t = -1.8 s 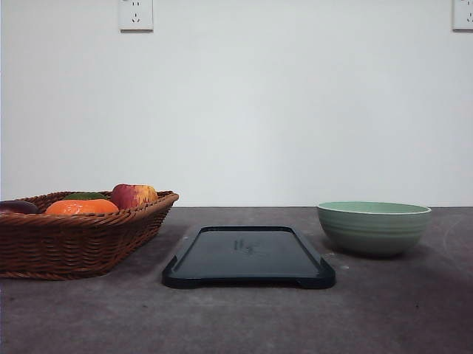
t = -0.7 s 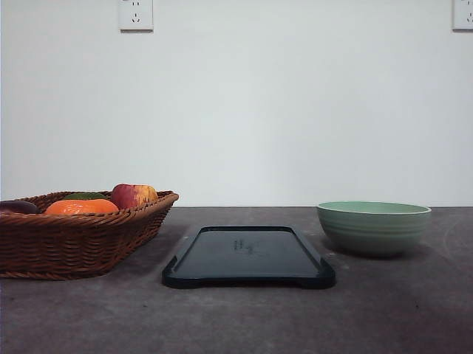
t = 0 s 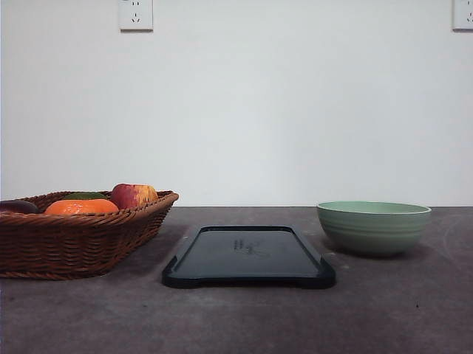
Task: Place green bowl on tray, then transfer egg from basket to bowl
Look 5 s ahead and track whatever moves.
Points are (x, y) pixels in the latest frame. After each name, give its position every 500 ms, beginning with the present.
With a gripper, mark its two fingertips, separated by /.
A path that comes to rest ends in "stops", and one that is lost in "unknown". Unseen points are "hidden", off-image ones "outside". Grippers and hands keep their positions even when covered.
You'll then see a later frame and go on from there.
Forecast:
green bowl: (374, 228) (374, 228) (374, 228) (374, 228) (374, 228) (374, 228) (380, 217) (347, 206) (284, 200) (249, 214) (242, 226)
robot's left gripper: outside outside outside/(2, 72) stops
robot's right gripper: outside (467, 102)/outside (463, 87)/outside (440, 110)/outside (414, 175)/(441, 179) (410, 220)/(434, 223) (426, 224)/(426, 225) (390, 158)/(390, 158) (292, 148)/(292, 148) (283, 207)/(283, 207) (270, 216)/(284, 219)

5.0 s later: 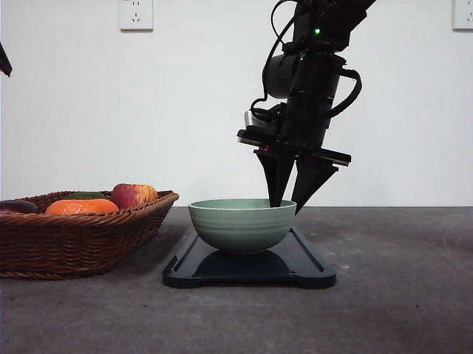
brown egg: hidden hidden hidden hidden hidden hidden hidden hidden hidden (107, 153) (180, 102)
robot's left gripper: outside/(1, 73) outside outside outside/(1, 79) (43, 138)/(74, 131) (81, 186)/(109, 187) (84, 227)/(111, 230) (89, 233)/(105, 235) (83, 234)/(99, 236) (88, 156)/(104, 155) (199, 92)/(214, 82)
robot's right gripper: (270, 216)/(284, 219) (272, 157)/(285, 160) (313, 152)/(327, 156) (374, 159)/(389, 162) (381, 163)/(397, 165) (381, 163)/(397, 165) (382, 165)/(398, 167) stops

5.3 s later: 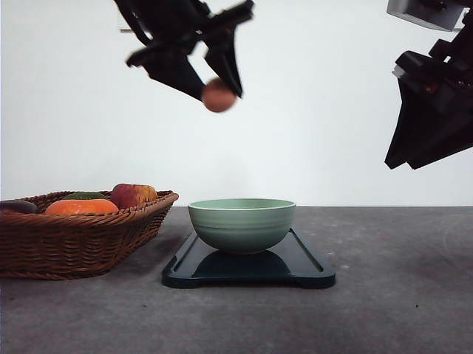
brown egg: (219, 95) (235, 189) hidden hidden hidden hidden hidden hidden hidden hidden hidden
robot's left gripper: (220, 99)/(236, 93) (240, 191)/(257, 189) (245, 216)/(262, 215) (250, 237)/(270, 237) (245, 211)/(275, 211) (204, 163)/(232, 160) (147, 103)/(176, 96) (51, 127)/(83, 121) (23, 150)/(37, 147) (30, 149)/(30, 149) (2, 109)/(3, 109)
robot's right gripper: (384, 167)/(400, 169) (384, 167)/(400, 169) (384, 167)/(400, 169) (384, 167)/(400, 169) (384, 167)/(400, 169) (386, 169)/(402, 171) (386, 169)/(402, 171) (386, 169)/(402, 171) (394, 173)/(399, 174) (390, 170)/(391, 171) (389, 170)/(391, 170)

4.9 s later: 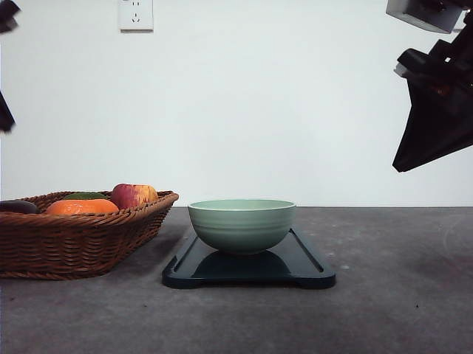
robot's left gripper: (13, 132)/(14, 132) outside outside stops
robot's right gripper: (390, 170)/(391, 170) (389, 169)/(390, 170) (389, 169)/(390, 169) (389, 169)/(390, 169) (391, 166)/(393, 167) outside outside outside stops

